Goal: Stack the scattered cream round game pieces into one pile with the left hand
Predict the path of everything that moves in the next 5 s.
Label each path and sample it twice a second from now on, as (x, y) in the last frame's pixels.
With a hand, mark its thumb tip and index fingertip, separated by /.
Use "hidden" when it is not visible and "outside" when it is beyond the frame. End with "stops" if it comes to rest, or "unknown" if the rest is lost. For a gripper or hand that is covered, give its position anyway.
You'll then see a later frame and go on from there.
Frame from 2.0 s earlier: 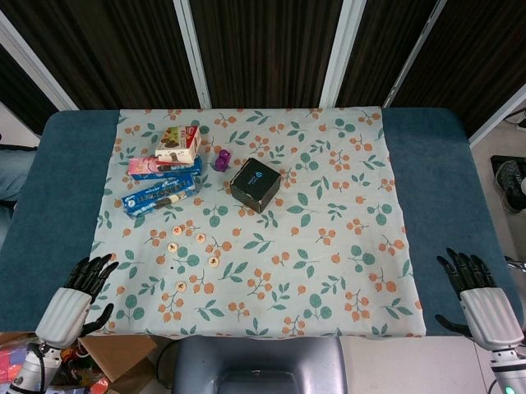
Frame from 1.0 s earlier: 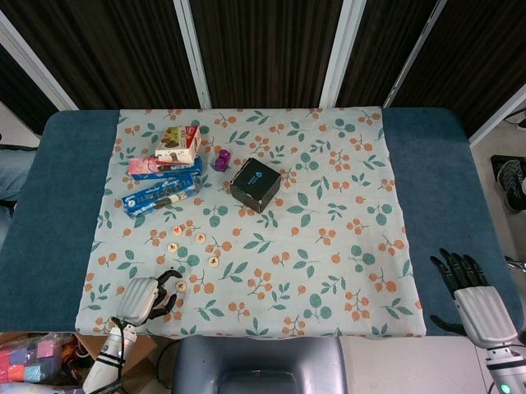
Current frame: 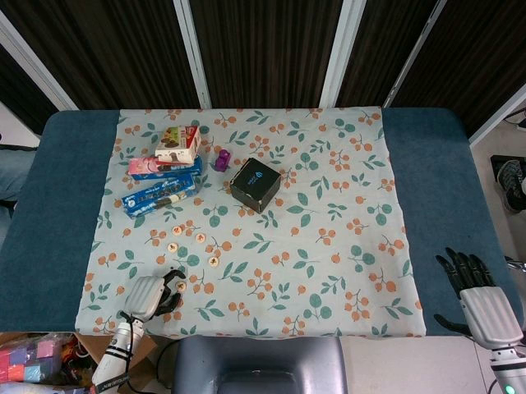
cream round game piece with dark character: (181, 286) (181, 287) (182, 285) (185, 273) (211, 260) stops
left robot hand: (179, 294)/(185, 278) (180, 293)/(185, 280) (180, 291)/(185, 280) (184, 279)/(189, 268) (210, 266)/(215, 254) (210, 268)/(215, 256) (212, 268)/(218, 253) (195, 256)/(200, 238) (181, 254)/(184, 238) (175, 254)/(178, 240) (173, 254)/(177, 243)

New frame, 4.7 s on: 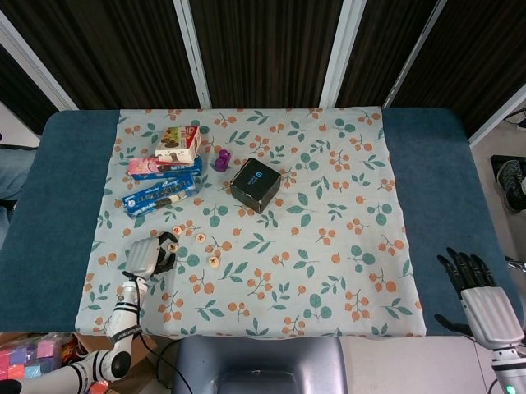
cream round game piece with dark character: (173, 247) (173, 249) (189, 250) (205, 255) (210, 260) stops
left robot hand: (173, 254)/(177, 241) (173, 254)/(177, 244) (190, 256)/(193, 244) (205, 262)/(209, 250) (210, 266)/(214, 254) (210, 266)/(215, 255) (211, 266)/(216, 254) (209, 261)/(215, 247) (201, 244)/(205, 228) (200, 240)/(204, 224) (200, 244)/(204, 229)

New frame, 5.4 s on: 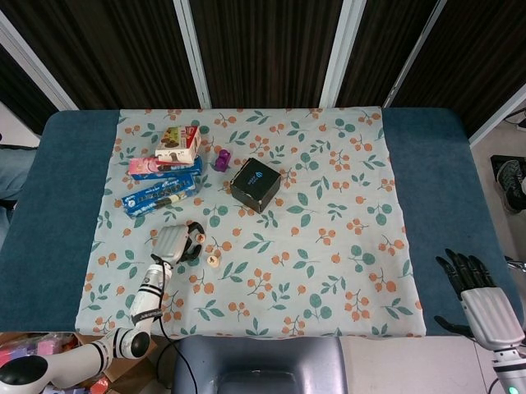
cream round game piece with red character: (201, 238) (200, 239) (203, 240) (211, 252) (213, 260) stops
left robot hand: (200, 245)/(203, 233) (199, 245)/(203, 234) (202, 246)/(206, 235) (209, 257)/(213, 246) (211, 266)/(215, 255) (211, 266)/(215, 254) (203, 254)/(207, 240) (190, 239)/(193, 221) (179, 237)/(181, 221) (176, 237)/(179, 225) (178, 237)/(180, 227)

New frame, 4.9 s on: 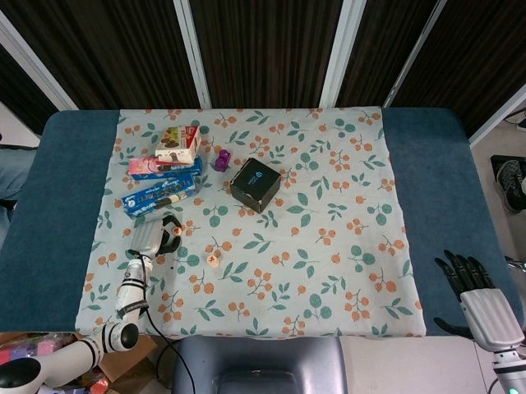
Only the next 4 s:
cream round game piece with red character: (178, 231) (178, 232) (193, 240) (199, 258) (209, 257) stops
left robot hand: (178, 237)/(180, 227) (178, 238)/(181, 227) (194, 246)/(197, 235) (199, 265)/(204, 252) (209, 263)/(213, 251) (210, 264)/(214, 252) (210, 265)/(214, 254) (210, 266)/(215, 252) (160, 284)/(167, 252)

